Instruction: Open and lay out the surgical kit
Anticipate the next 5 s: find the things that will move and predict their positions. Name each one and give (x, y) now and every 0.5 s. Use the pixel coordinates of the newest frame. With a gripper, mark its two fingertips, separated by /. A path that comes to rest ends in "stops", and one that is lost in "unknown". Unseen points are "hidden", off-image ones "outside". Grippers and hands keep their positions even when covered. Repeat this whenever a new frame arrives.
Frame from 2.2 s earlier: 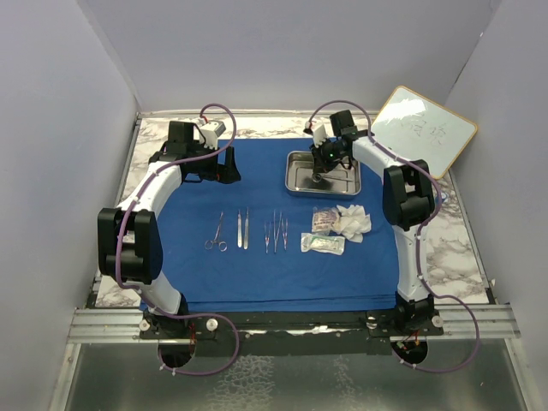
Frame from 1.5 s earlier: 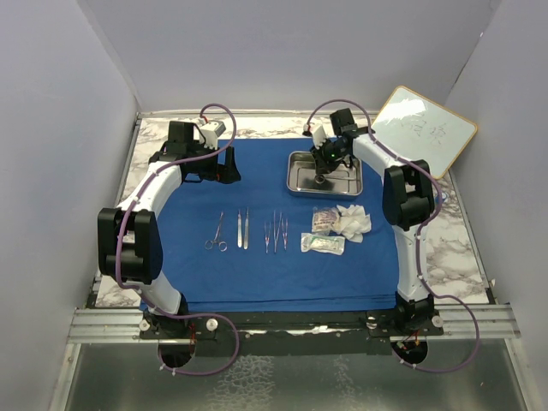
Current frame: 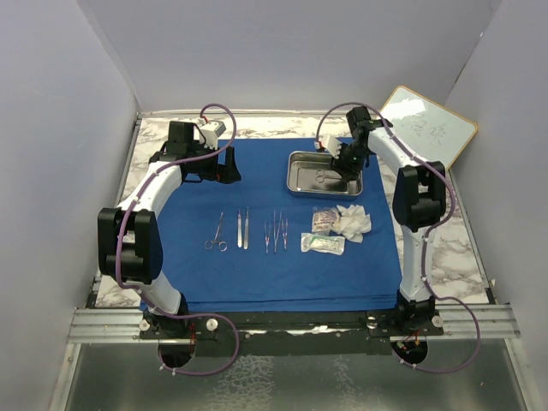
steel surgical scissors: (331, 177) (331, 177) (331, 177) (331, 177) (331, 177) (331, 176) (329, 176) (327, 177) (326, 167) (320, 162) (298, 165)
robot's left gripper: (218, 172)/(240, 177) (218, 172)/(240, 177) (218, 172)/(240, 177) (218, 172)/(240, 177) (218, 173)/(240, 178) (219, 173)/(240, 178) (219, 172)/(240, 177) (221, 174)/(242, 179) (222, 175)/(243, 180) (223, 173)/(244, 179) (230, 168)/(248, 177)
robot's right gripper: (345, 181)/(348, 170) (349, 183)/(350, 173) (350, 183)/(351, 174) (350, 181)/(351, 176) (350, 180)/(350, 177) (348, 180)/(349, 178) (346, 183)/(346, 181) (345, 181)/(345, 180) (346, 174)/(346, 173) (342, 170)/(342, 169) (317, 173)/(317, 172)

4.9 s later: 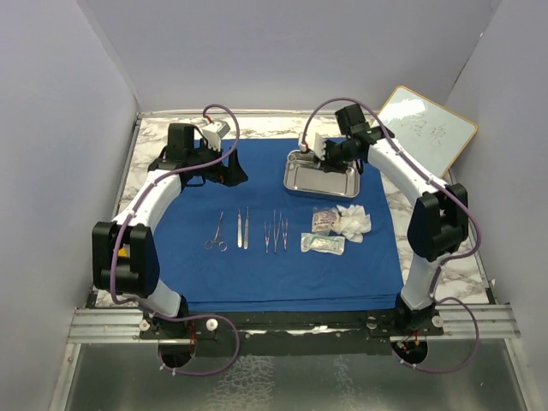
steel surgical scissors: (305, 160) (271, 186) (250, 204) (248, 207) (246, 211) (247, 212) (236, 216) (206, 216) (196, 222) (194, 228) (194, 229)
robot's left gripper: (229, 170)/(247, 177) (240, 165)/(254, 177) (248, 179)/(258, 186) (256, 193)/(263, 198) (263, 206)/(266, 208) (267, 211)/(267, 211) (259, 213)/(259, 213) (211, 204)/(211, 204) (199, 206)/(199, 206) (200, 214)/(200, 214) (200, 217)/(201, 217)
robot's right gripper: (323, 170)/(324, 169) (289, 189)/(289, 188) (276, 200)/(276, 198) (273, 203)/(273, 202) (273, 205)/(273, 204) (273, 208)/(273, 206) (279, 215)/(276, 197) (303, 200)/(307, 183) (323, 198)/(332, 184) (329, 194)/(339, 181) (330, 194)/(339, 181)

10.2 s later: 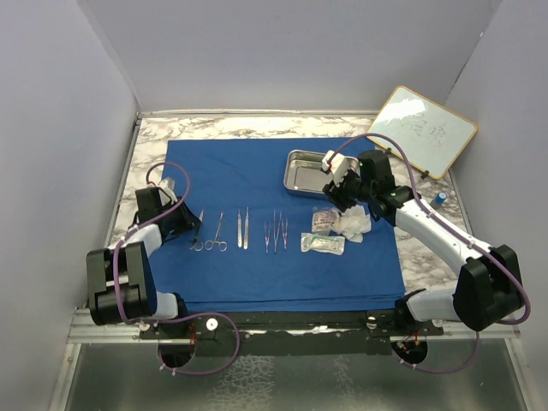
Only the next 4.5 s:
robot's left gripper: (196, 222)/(199, 220) (189, 213)/(195, 211) (165, 181)/(191, 181) (144, 135)/(177, 141) (145, 137)/(178, 140) (137, 135)/(170, 137) (138, 135)/(172, 138) stops
robot's right gripper: (328, 198)/(337, 185) (333, 195)/(343, 182) (364, 175)/(390, 162) (370, 153)/(403, 145) (375, 152)/(409, 144) (378, 152)/(414, 142) (377, 153)/(413, 141) stops

